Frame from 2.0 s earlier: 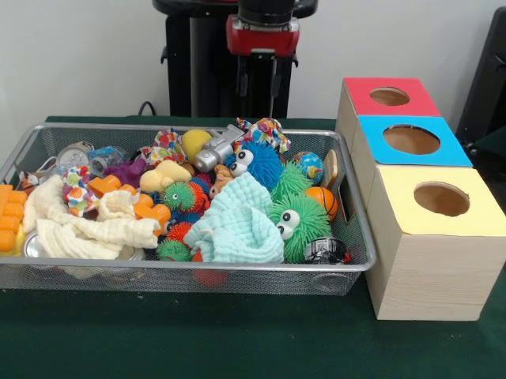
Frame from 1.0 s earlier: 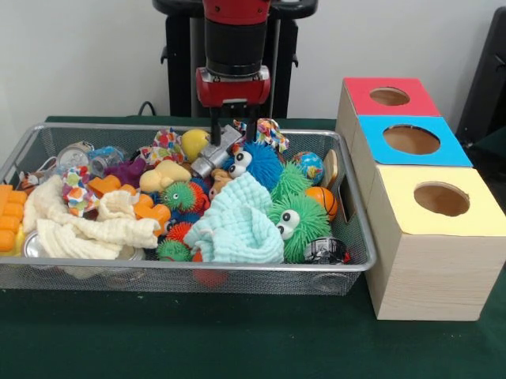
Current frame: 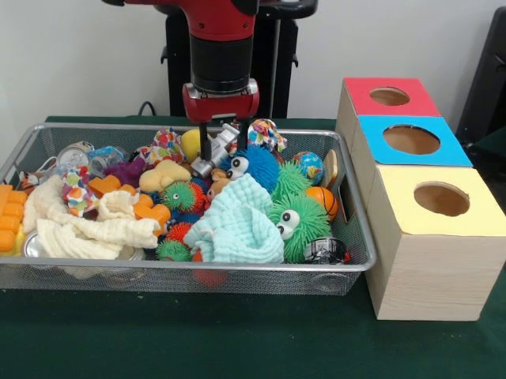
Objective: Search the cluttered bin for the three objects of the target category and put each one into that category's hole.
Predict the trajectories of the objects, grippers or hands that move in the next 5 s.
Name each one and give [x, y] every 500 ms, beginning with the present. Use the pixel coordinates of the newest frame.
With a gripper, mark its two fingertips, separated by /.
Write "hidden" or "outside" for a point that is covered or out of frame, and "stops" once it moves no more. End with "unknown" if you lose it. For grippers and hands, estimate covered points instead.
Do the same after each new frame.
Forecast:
brown plush bear: [218, 183] [219, 182] [219, 182] [219, 182] [219, 182] [220, 182] [221, 182] [224, 182] [225, 180] [246, 133] [290, 87]
gripper: [233, 156]/[208, 160] [238, 156]/[211, 160] [235, 160]/[207, 165] [227, 168]/[198, 172] [226, 174]/[199, 179] [230, 182]/[204, 188] [235, 185]/[210, 192] [227, 195]/[224, 195] [224, 191]/[223, 191] [242, 135]/[241, 135] [291, 86]/[290, 86]

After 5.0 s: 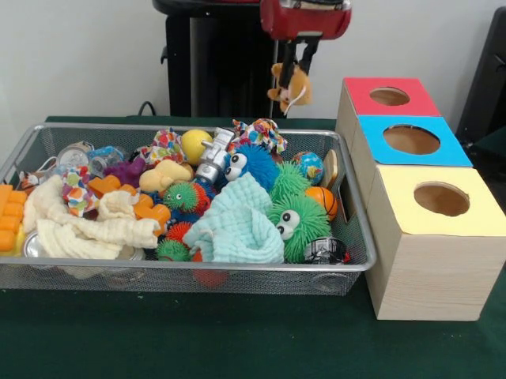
brown plush bear: [290, 87] [326, 71] [357, 61] [386, 69] [399, 86] [394, 91] [392, 93] stops
gripper: [291, 86]/[290, 86] [335, 69]/[334, 69] [356, 61]/[355, 61] [383, 69]/[382, 69] [395, 89]/[395, 89] [387, 95]/[386, 95] [398, 94]/[374, 96] [404, 81]/[380, 81] [394, 50]/[378, 50] [383, 55]/[383, 55] [376, 85]/[376, 85]

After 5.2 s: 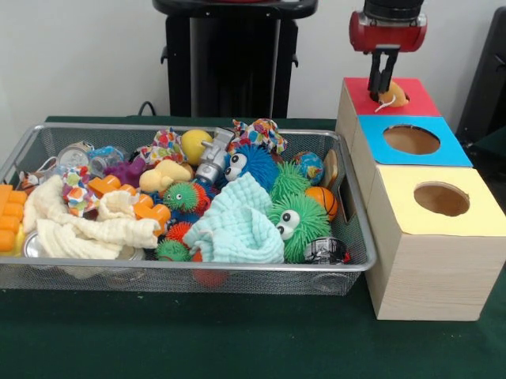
gripper: [371, 93]/[371, 93] [366, 99]/[366, 99] [367, 97]/[367, 97] [367, 68]/[367, 68] [350, 46]/[350, 46] [312, 54]/[312, 54] [255, 73]/[255, 73] [215, 97]/[215, 97] [217, 141]/[217, 141] [185, 147]/[185, 147] [96, 132]/[96, 132]

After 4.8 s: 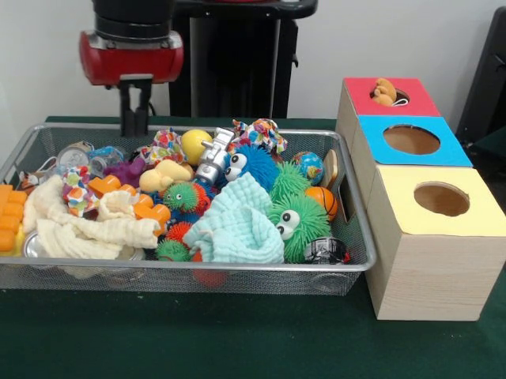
gripper: [131, 138]/[131, 138] [69, 133]/[56, 135] [102, 142]/[75, 154] [165, 135]/[145, 150] [208, 125]/[194, 140] [180, 110]/[169, 126] [135, 116]/[131, 132] [113, 133]/[111, 149] [112, 137]/[112, 153] [124, 135]/[129, 149] [156, 132]/[166, 145]

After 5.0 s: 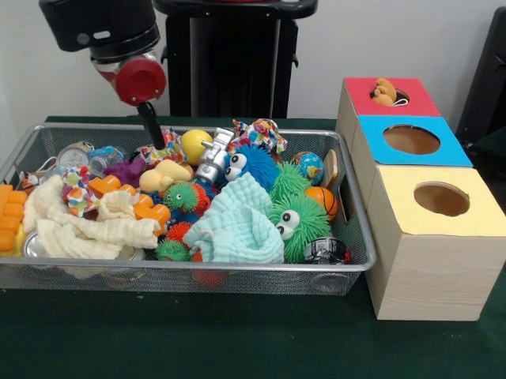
yellow plush duck: [165, 176] [165, 176] [165, 176] [165, 176] [165, 176] [165, 176] [162, 175] [157, 173] [160, 172] [167, 171] [179, 140]
gripper: [156, 132]/[166, 145] [177, 144]/[190, 157] [174, 158]/[188, 170] [164, 170]/[179, 183] [154, 177]/[170, 191] [154, 176]/[171, 190] [150, 172]/[167, 187] [145, 170]/[161, 185] [150, 170]/[165, 185] [166, 175]/[167, 176] [176, 142]/[176, 143]

